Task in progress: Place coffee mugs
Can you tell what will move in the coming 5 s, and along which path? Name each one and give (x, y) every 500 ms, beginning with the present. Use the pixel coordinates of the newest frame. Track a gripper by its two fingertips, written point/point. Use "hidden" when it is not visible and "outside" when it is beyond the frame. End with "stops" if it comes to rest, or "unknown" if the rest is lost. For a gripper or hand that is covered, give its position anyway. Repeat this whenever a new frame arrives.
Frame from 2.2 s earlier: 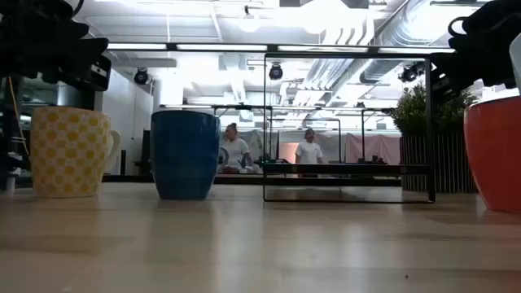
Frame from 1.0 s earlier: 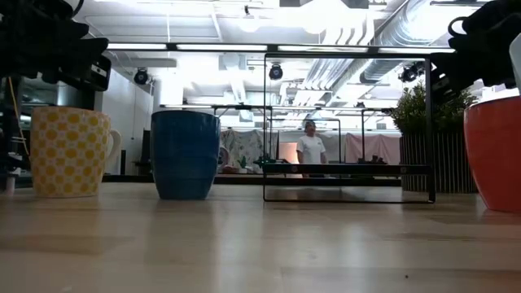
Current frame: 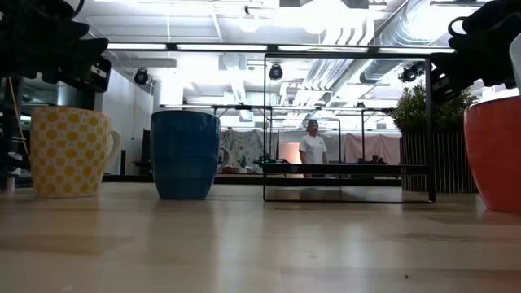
red mug with white handle: (503, 154) (503, 154) (503, 154) (503, 154) (503, 154) (503, 154) (503, 154) (505, 153) (508, 152) (510, 130) (481, 51)
robot's left gripper: (104, 43)/(87, 31) (115, 50)/(104, 33) (132, 46)/(127, 30) (135, 50)/(131, 34) (136, 52)/(132, 36) (136, 52)/(132, 37) (136, 52)/(131, 37) (136, 52)/(131, 37) (136, 55)/(132, 41) (136, 60)/(132, 45) (136, 60)/(132, 45)
robot's right gripper: (449, 47)/(432, 59) (449, 47)/(432, 59) (449, 47)/(432, 59) (426, 4)/(415, 19) (408, 12)/(404, 24) (481, 65)/(471, 76) (513, 99)/(499, 106) (506, 133)/(495, 137) (508, 150)/(498, 154) (512, 151)/(511, 151) (475, 50)/(475, 50)

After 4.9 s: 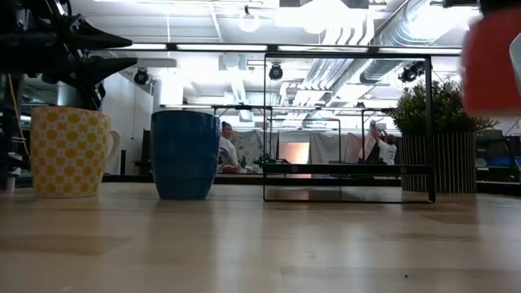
red mug with white handle: (500, 62) (405, 10) (335, 63) (319, 114) (328, 133) (330, 137) (332, 141) (335, 144) (331, 144) stops
robot's right gripper: (487, 73)/(487, 73) (397, 15)/(397, 15) (332, 64)/(332, 64) (318, 114)/(318, 114) (332, 129)/(332, 129) (334, 131)/(334, 131) (336, 139)/(336, 139) (338, 144)/(338, 144) (335, 143)/(335, 143) (331, 143)/(334, 143) (329, 138)/(335, 138)

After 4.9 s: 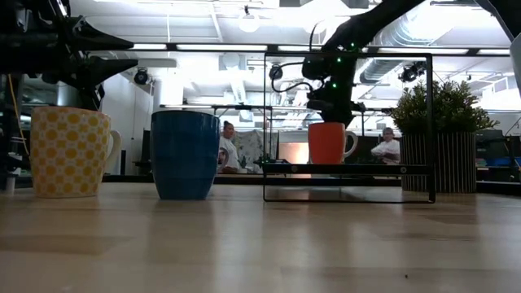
robot's left gripper: (137, 61)/(133, 47) (137, 66)/(134, 52) (137, 37)/(133, 23) outside outside (191, 63)/(191, 59) (198, 129)/(198, 128) (197, 135)/(196, 136) (195, 137)/(194, 138) (193, 152)/(193, 153) (190, 165)/(190, 166)
robot's right gripper: (330, 142)/(335, 141) (326, 106)/(332, 107) (335, 42)/(335, 50) (387, 45)/(387, 54) (400, 10)/(398, 20) outside/(406, 7) outside/(406, 7) (411, 1)/(409, 13) (412, 8)/(411, 19) stops

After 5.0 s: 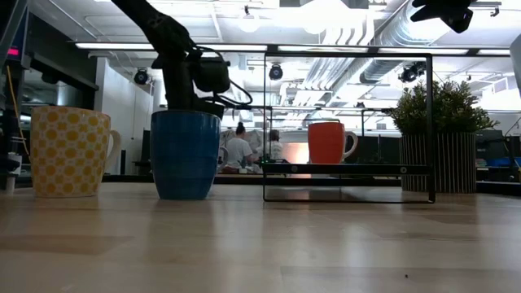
lavender mug: (200, 160) (199, 158) (205, 145) (223, 122) (252, 115) (273, 129) (277, 133) (283, 132) (287, 135) (292, 138) (296, 139)
robot's left gripper: (190, 165)/(190, 166) (191, 164)/(191, 164) (201, 147)/(201, 147) (225, 115)/(225, 115) (254, 114)/(254, 114) (267, 129)/(267, 129) (269, 131)/(269, 131) (278, 130)/(278, 130) (287, 134)/(288, 134) (288, 134)/(289, 134) (292, 131)/(294, 131)
robot's right gripper: (412, 8)/(411, 19) (412, 8)/(411, 19) (412, 9)/(410, 19) (414, 13)/(413, 23) (404, 24)/(405, 34) (396, 37)/(398, 46) stops

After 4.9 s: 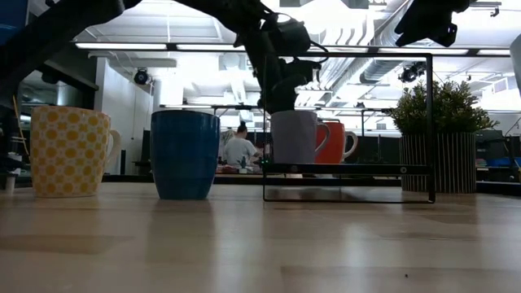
robot's left gripper: (292, 131)/(294, 131) (291, 121)/(293, 120) (284, 85)/(285, 83) (218, 62)/(217, 58) (168, 74)/(166, 71) (166, 81)/(165, 78) stops
robot's right gripper: (396, 35)/(397, 44) (397, 36)/(398, 45) (396, 36)/(397, 45) (344, 44)/(344, 51) (323, 61)/(323, 67) (292, 90)/(292, 97) (293, 103)/(293, 109) (298, 112)/(298, 116) (300, 117)/(301, 121) (298, 115)/(300, 118) (288, 101)/(288, 106)

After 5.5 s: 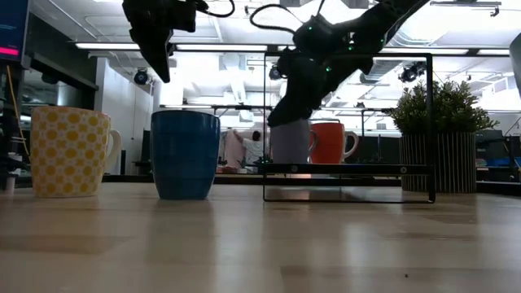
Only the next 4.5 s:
robot's right gripper: (269, 123)/(269, 127) (273, 125)/(273, 128) (283, 119)/(284, 122) (293, 126)/(293, 128) (294, 128)/(295, 129) (286, 127)/(288, 127) (296, 124)/(297, 125) (303, 129)/(305, 129) (295, 124)/(297, 125) (288, 117)/(290, 118)

